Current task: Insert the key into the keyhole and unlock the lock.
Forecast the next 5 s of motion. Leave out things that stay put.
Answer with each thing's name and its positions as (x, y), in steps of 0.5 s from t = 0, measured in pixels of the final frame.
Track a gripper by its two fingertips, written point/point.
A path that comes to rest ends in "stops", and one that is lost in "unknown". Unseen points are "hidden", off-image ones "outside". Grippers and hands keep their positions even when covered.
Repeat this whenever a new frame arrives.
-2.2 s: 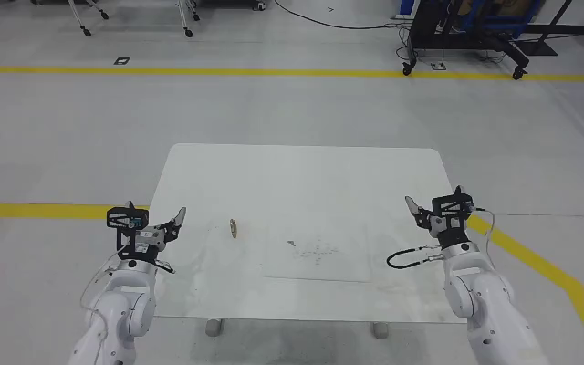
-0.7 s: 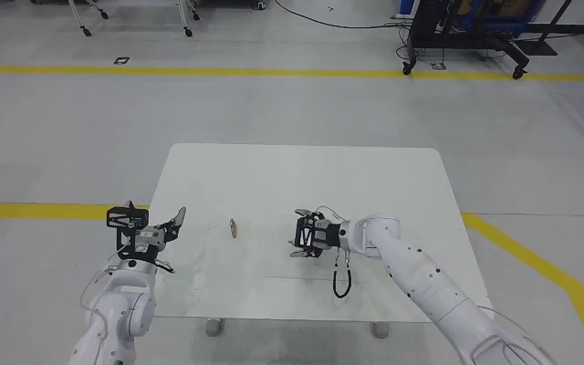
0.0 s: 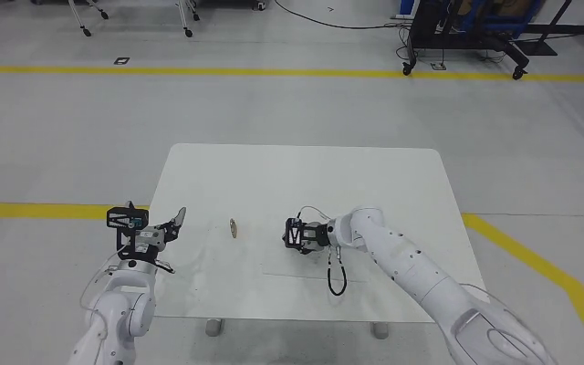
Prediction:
small silver key: hidden hidden hidden hidden hidden hidden (293, 221) (284, 220) (275, 211) (268, 206) (257, 207)
clear plastic sheet: (314, 247) (313, 246) (312, 244) (312, 243) (312, 243) (319, 244) (328, 246) stops
robot's left gripper: (129, 203)/(189, 210) (129, 203)/(189, 210) (130, 203)/(189, 210) (153, 194)/(211, 214) (202, 192)/(248, 226) (245, 199)/(276, 241) (239, 187)/(274, 224) (163, 183)/(218, 204) (215, 194)/(244, 218) (251, 207)/(255, 218) (255, 208)/(258, 212)
robot's right gripper: (284, 242)/(284, 241) (281, 242)/(281, 241) (281, 242)/(281, 241) (280, 242)/(280, 241) (279, 244)/(279, 244) (284, 228)/(284, 228) (290, 217)/(290, 217) (277, 216)/(277, 215) (279, 203)/(279, 203) (272, 193)/(272, 192) (259, 198)/(259, 198)

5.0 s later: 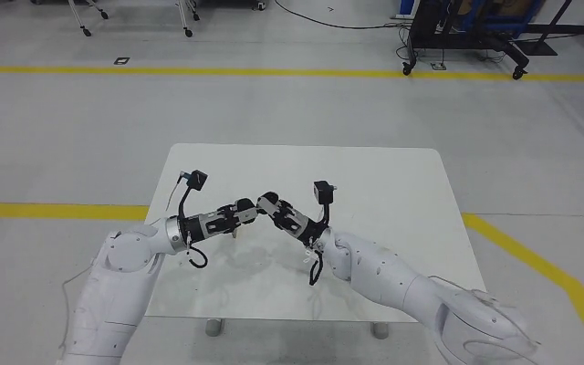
small silver key: (257, 207) (257, 205) (256, 206) (253, 205) (253, 205) (248, 205) (248, 206) (250, 208) (260, 204) (297, 185) (306, 182)
robot's left gripper: (255, 208)/(258, 212) (255, 209)/(255, 209) (254, 207)/(254, 207) (248, 202)/(249, 203) (249, 203)/(251, 204) (247, 200)/(247, 200) (246, 200)/(246, 201) (247, 201)/(247, 201) (243, 200)/(245, 202) (205, 215)/(248, 228) (220, 218)/(245, 226)
robot's right gripper: (259, 198)/(259, 198) (261, 198)/(261, 198) (260, 201)/(260, 201) (258, 203)/(258, 202) (256, 203)/(256, 203) (254, 205)/(254, 204) (258, 217)/(256, 209) (252, 210)/(251, 209) (258, 206)/(258, 206) (305, 188)/(305, 188) (309, 188)/(309, 188)

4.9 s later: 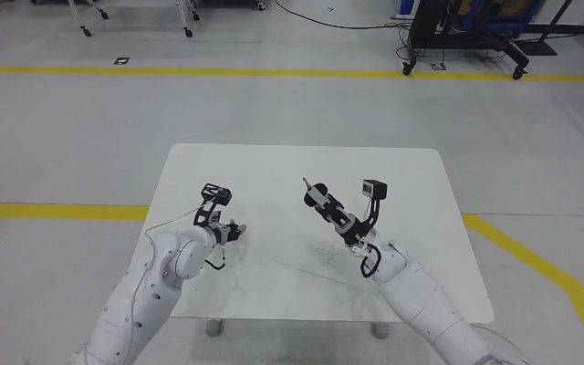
small silver key: (306, 182) (306, 182) (306, 182) (301, 182) (282, 184) (268, 179) (248, 201) (253, 200) (257, 218) (255, 220) (264, 220)
brass padlock: (233, 228) (233, 228) (235, 224) (242, 203) (244, 210) (244, 220) (237, 218) (222, 214) (233, 209) (235, 208) (240, 211)
robot's left gripper: (217, 218)/(248, 228) (232, 222)/(233, 222) (230, 228)/(231, 228) (233, 197)/(234, 197) (239, 206)/(239, 206) (243, 217)/(243, 217) (237, 212)/(237, 212) (229, 204)/(229, 204) (239, 197)/(239, 196) (243, 203)/(243, 203) (246, 205)/(246, 205)
robot's right gripper: (309, 188)/(309, 188) (309, 188)/(309, 188) (309, 188)/(309, 188) (309, 188)/(309, 188) (284, 188)/(284, 188) (272, 182)/(272, 182) (250, 209)/(250, 209) (257, 205)/(257, 204) (262, 228)/(262, 228) (256, 221)/(256, 221) (261, 223)/(261, 222)

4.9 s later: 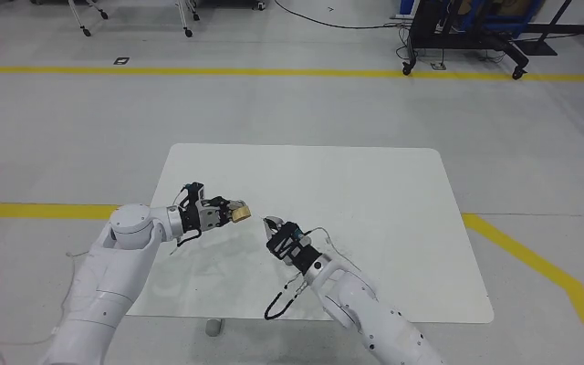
small silver key: (266, 220) (257, 221) (256, 225) (251, 226) (251, 224) (252, 222) (250, 224) (247, 227) (247, 229) stops
brass padlock: (239, 211) (241, 210) (241, 201) (239, 197) (243, 201) (246, 205) (247, 209) (246, 213) (245, 215) stops
robot's left gripper: (246, 205)/(246, 205) (245, 205)/(245, 205) (247, 194)/(247, 193) (246, 193)/(246, 192) (247, 197)/(247, 197) (248, 200)/(248, 199) (248, 201)/(248, 201) (248, 205)/(248, 205) (246, 208)/(246, 207) stops
robot's right gripper: (263, 220)/(264, 219) (259, 219)/(260, 219) (260, 223)/(261, 222) (251, 225)/(251, 225) (254, 221)/(254, 221) (253, 222)/(253, 221) (247, 229)/(246, 228) (242, 235)/(242, 235) stops

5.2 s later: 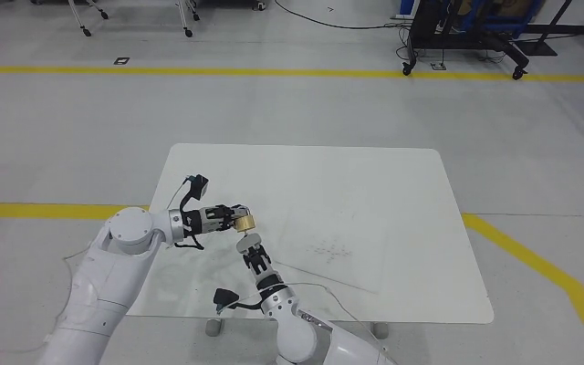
small silver key: (245, 233) (250, 230) hidden (245, 211) (243, 215) (250, 232) (250, 220) (252, 218) (253, 217) (258, 219) (277, 228)
brass padlock: (244, 219) (246, 221) (245, 224) (240, 201) (239, 203) (247, 220) (246, 208) (248, 207) (248, 208) (250, 211) (269, 221)
robot's left gripper: (249, 213)/(249, 213) (251, 216)/(251, 216) (253, 219)/(253, 219) (245, 195)/(245, 194) (245, 195)/(245, 195) (254, 214)/(255, 214) (249, 196)/(249, 195) (253, 199)/(253, 198) (253, 199)/(253, 199) (243, 194)/(243, 194) (255, 201)/(255, 201)
robot's right gripper: (246, 235)/(246, 235) (250, 231)/(250, 230) (254, 244)/(250, 224) (244, 254)/(266, 215) (242, 251)/(242, 250) (246, 238)/(246, 238) (254, 232)/(259, 224) (246, 230)/(256, 212) (251, 218)/(251, 217) (255, 218)/(255, 218) (286, 218)/(324, 183)

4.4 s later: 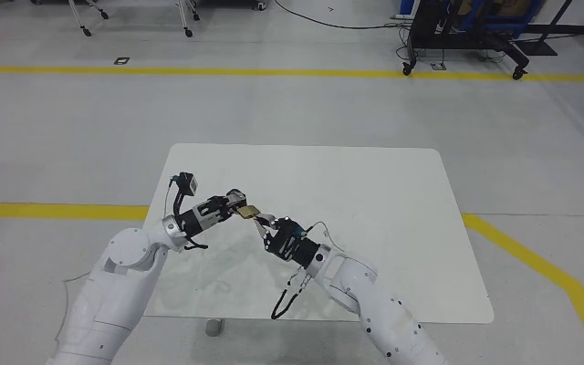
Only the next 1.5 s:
small silver key: (255, 217) (273, 226) (292, 235) (310, 245)
brass padlock: (246, 209) (265, 219) (284, 229) (303, 239)
robot's left gripper: (245, 194)/(245, 194) (245, 194)/(245, 194) (295, 238)/(296, 238) (286, 223)/(308, 209)
robot's right gripper: (253, 219)/(253, 218) (270, 221)/(298, 190) (311, 217)/(361, 179) (311, 217)/(361, 179)

